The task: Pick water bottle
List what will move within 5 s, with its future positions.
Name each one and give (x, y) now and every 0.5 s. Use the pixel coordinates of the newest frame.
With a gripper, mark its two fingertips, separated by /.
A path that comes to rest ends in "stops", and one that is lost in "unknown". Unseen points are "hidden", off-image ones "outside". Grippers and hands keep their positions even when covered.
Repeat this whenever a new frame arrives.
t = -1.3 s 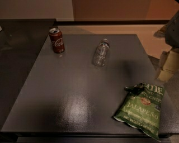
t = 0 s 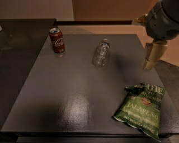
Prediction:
clear plastic water bottle: (102, 54) (102, 54) (102, 54) (102, 54) (102, 54) (102, 54) (102, 54) (102, 54) (103, 54) (105, 54) (106, 51)
robot gripper: (132, 23)/(146, 70) (118, 21)/(137, 63) (104, 19)/(128, 56) (97, 23)/(126, 53) (92, 29)/(124, 51) (89, 36)/(123, 50) (88, 43)/(124, 51) (89, 49)/(124, 52) (92, 52)/(120, 54) (96, 54)/(115, 56) (98, 53)/(113, 54)

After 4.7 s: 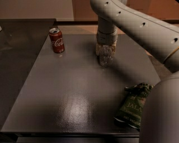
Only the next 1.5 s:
clear plastic water bottle: (106, 54) (106, 48) (108, 39) (109, 34)
robot gripper: (98, 55)/(113, 56) (99, 49)/(113, 51) (100, 40)/(114, 44) (101, 35)/(115, 39)

